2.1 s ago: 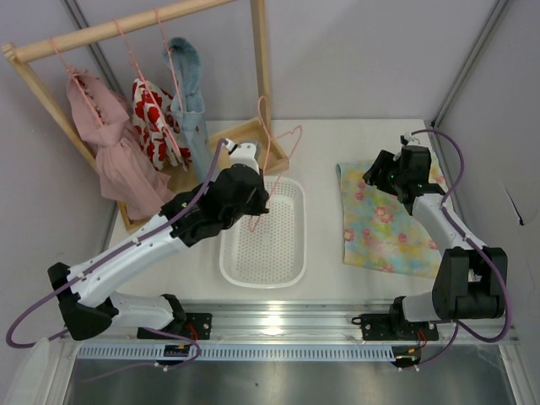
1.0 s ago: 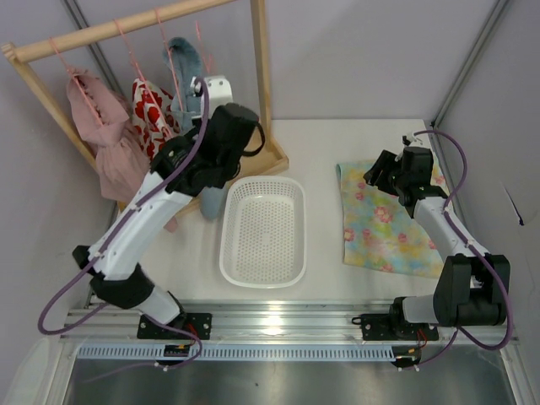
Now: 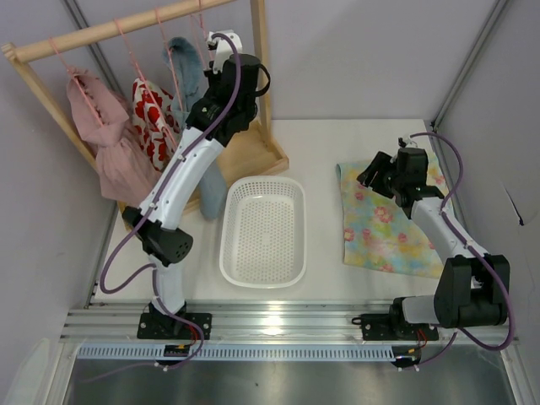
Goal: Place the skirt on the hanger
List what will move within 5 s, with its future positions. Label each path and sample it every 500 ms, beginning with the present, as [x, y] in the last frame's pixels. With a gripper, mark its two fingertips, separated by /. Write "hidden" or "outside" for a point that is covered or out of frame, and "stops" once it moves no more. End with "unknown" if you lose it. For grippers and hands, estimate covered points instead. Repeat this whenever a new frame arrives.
pink wire hanger: [206, 61] [213, 67] [213, 68] [215, 69] [216, 70] [218, 69] stops
robot's left gripper: [216, 87]/[216, 87] [221, 96]/[222, 95] [208, 104]/[245, 99] [272, 161]/[306, 168] [317, 230]/[336, 251] [330, 239]/[344, 266] [329, 240]/[344, 266] [332, 247]/[344, 274] [343, 259]/[348, 279] [353, 253]/[358, 273] [351, 247]/[356, 265]
robot's right gripper: [358, 178]/[372, 184] [363, 183]/[378, 190] [388, 186]/[407, 203] [434, 214]/[444, 244] [455, 246]/[457, 276] [450, 259]/[451, 284] [453, 267]/[453, 290] [453, 276]/[453, 284] [454, 277]/[454, 277] [449, 272]/[449, 272] [448, 271]/[448, 271]

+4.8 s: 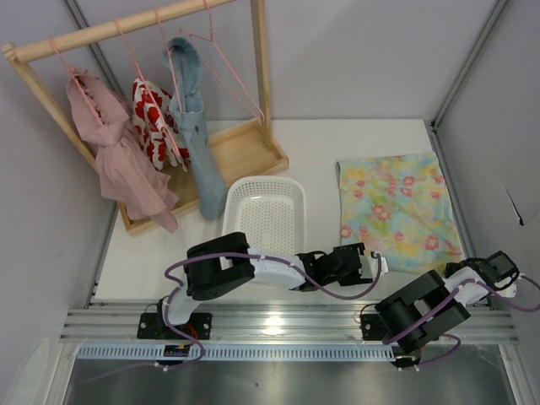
pastel floral skirt: [396, 214] [395, 214] [387, 214] [376, 214] [377, 216] [384, 226] [380, 223] [372, 214] [365, 206] [359, 199] [356, 196]
robot's left gripper: [353, 252]/[358, 271] [352, 253]/[355, 261] [352, 266]/[352, 266] [353, 271]/[353, 271] [369, 272]/[369, 272] [377, 270]/[377, 270] [349, 246]/[349, 246] [337, 228]/[337, 228] [329, 221]/[329, 221] [324, 215]/[324, 215] [322, 212]/[322, 212]
robot's right gripper: [448, 272]/[448, 272] [447, 270]/[447, 270] [447, 265]/[447, 265] [449, 240]/[449, 240] [462, 216]/[462, 216] [454, 198]/[454, 198] [407, 170]/[407, 170] [391, 157]/[391, 157] [375, 152]/[375, 152] [358, 145]/[358, 145] [355, 147]/[355, 147]

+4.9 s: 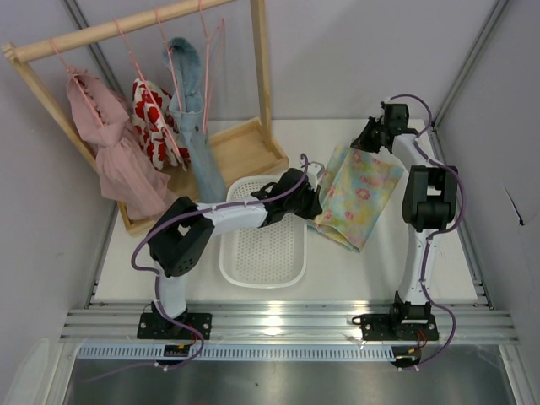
pastel floral skirt: [355, 196] [359, 197] [372, 201] [383, 208] [383, 212] [374, 211] [368, 202] [367, 200] stops
robot's left gripper: [321, 212]/[321, 212] [334, 221]/[334, 221] [361, 243]/[361, 243] [375, 254]/[375, 254] [368, 244]/[368, 244] [342, 221]/[342, 221] [329, 216]/[329, 216] [323, 200]/[338, 205] [356, 216]/[356, 216] [341, 233]/[341, 233] [329, 209]/[329, 209]
robot's right gripper: [353, 147]/[353, 147] [383, 155]/[383, 155] [438, 169]/[438, 169] [461, 188]/[461, 188] [430, 170]/[430, 170] [398, 159]/[398, 159] [375, 154]/[375, 154] [365, 135]/[383, 143] [397, 169]/[403, 173] [400, 190]/[400, 190] [410, 220]/[410, 220]

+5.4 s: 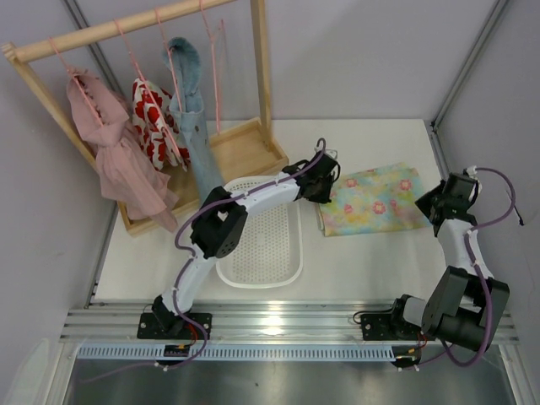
robot's left gripper: [327, 202]/[327, 202] [348, 213]/[348, 213] [327, 221]/[327, 221] [322, 215]/[332, 219] [303, 189]/[326, 197] [276, 211]/[299, 215] [244, 204]/[269, 205] [234, 144]/[266, 147] [204, 73]/[236, 68] [204, 66]/[226, 61] [212, 80]/[230, 77]
robot's right gripper: [419, 201]/[419, 201] [406, 181]/[406, 181] [405, 182]/[405, 182] [404, 163]/[408, 165] [401, 159]/[423, 170] [365, 181]/[387, 188] [306, 210]/[327, 209] [319, 192]/[341, 195] [334, 194]/[358, 199] [339, 195]/[362, 200] [339, 196]/[361, 201]

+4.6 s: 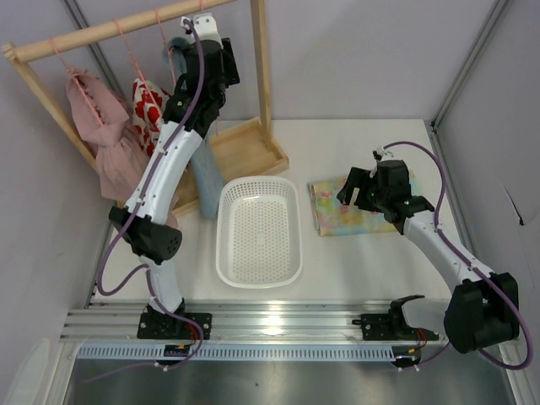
pink wire hanger: [214, 67] [213, 62] [213, 61] [217, 64] [207, 69] [210, 66] [208, 66] [206, 64] [210, 68] [215, 74] [242, 142]
robot's left gripper: [207, 68]/[228, 64] [214, 87]/[229, 85] [211, 88]/[223, 86] [207, 84]/[219, 83] [213, 83]/[230, 82] [208, 86]/[219, 85] [208, 86]/[212, 86] [210, 86]/[210, 86] [211, 70]/[211, 70] [222, 93]/[222, 93] [246, 162]/[246, 162]
robot's right gripper: [339, 196]/[362, 200] [338, 196]/[361, 201] [338, 197]/[360, 201] [337, 197]/[360, 202] [337, 197]/[359, 202] [337, 198]/[359, 202] [337, 198]/[359, 202] [337, 198]/[359, 202] [338, 198]/[360, 203] [340, 198]/[363, 203] [347, 206]/[371, 211]

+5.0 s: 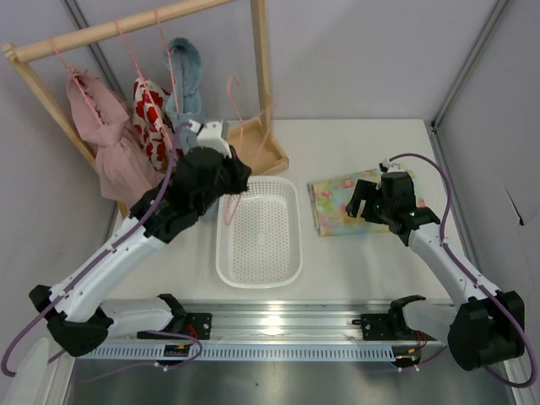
pink wire hanger: [245, 149] [305, 179] [305, 194] [307, 200] [306, 202] [301, 201] [298, 205] stops
pastel floral skirt: [373, 202] [373, 202] [373, 202] [373, 202] [373, 202] [373, 202] [373, 202] [372, 202] [368, 201] [361, 202] [358, 203]
white perforated basket: [259, 232] [259, 232] [259, 232] [259, 232] [257, 231] [252, 227] [243, 221] stops
robot's left gripper: [249, 169]/[249, 169] [307, 199]/[307, 199] [314, 205]/[314, 205] [311, 215]/[311, 215] [308, 219]/[308, 219] [307, 214]/[307, 214] [300, 223]/[300, 223] [296, 227]/[296, 227] stops
robot's right gripper: [348, 208]/[371, 213] [358, 202]/[381, 212] [362, 204]/[383, 215] [341, 205]/[360, 211] [333, 210]/[352, 214] [324, 211]/[343, 212] [317, 210]/[337, 208] [314, 211]/[334, 209] [321, 208]/[323, 208] [318, 209]/[319, 209] [316, 201]/[316, 201]

